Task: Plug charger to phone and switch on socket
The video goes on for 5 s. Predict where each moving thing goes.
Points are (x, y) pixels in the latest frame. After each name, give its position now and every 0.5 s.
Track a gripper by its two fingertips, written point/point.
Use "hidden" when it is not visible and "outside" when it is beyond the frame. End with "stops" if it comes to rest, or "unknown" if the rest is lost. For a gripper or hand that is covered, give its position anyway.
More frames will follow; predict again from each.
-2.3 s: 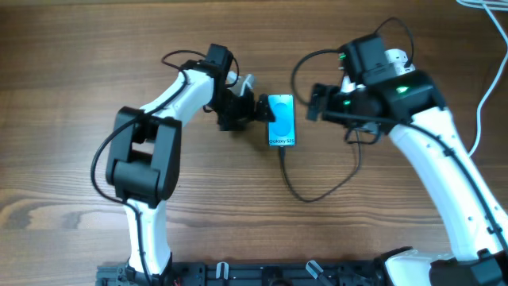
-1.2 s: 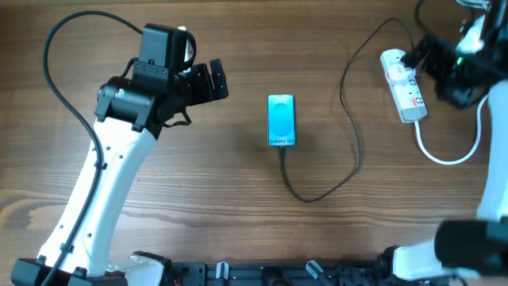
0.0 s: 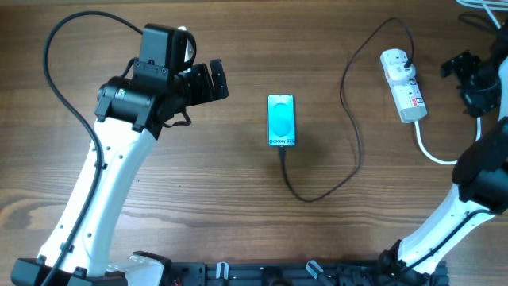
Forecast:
robot's right gripper: (445, 78)/(466, 110) (425, 82)/(447, 111) (424, 82)/(447, 111) (421, 87)/(441, 116) (418, 81)/(437, 111) (415, 82)/(435, 111) (414, 82)/(434, 111) (403, 87)/(426, 114) (410, 81)/(436, 111) (378, 94)/(416, 118) (379, 143)/(421, 163)

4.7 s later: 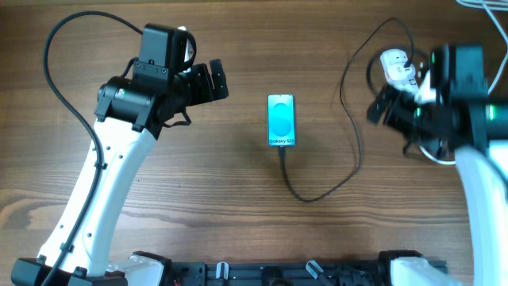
robot's right gripper: (370, 112)/(411, 133) (384, 149)/(426, 169) (382, 147)/(424, 168) (392, 131)/(438, 145) (362, 148)/(406, 142) (355, 149)/(399, 139) (352, 150)/(397, 138) (353, 151)/(396, 142) (359, 149)/(402, 143) stops

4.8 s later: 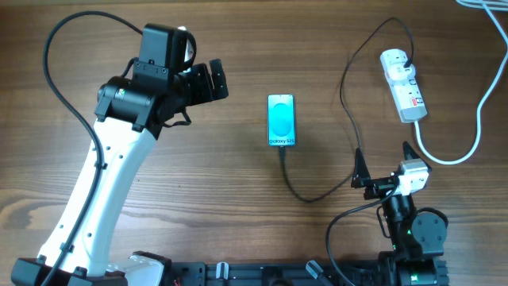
robot's left gripper: (180, 87)/(222, 78) (180, 87)/(222, 78) (180, 87)/(222, 78) (173, 105)/(216, 97) (159, 140)/(200, 129) (143, 171)/(182, 159) (156, 165)/(192, 160) (153, 154)/(191, 156) (139, 153)/(180, 153) stops

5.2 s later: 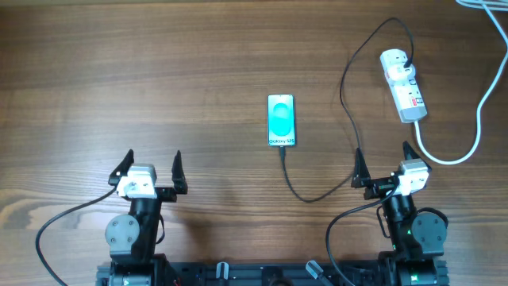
robot's left gripper: (134, 151)/(177, 152) (123, 155)/(166, 150) (128, 153)/(171, 151) stops

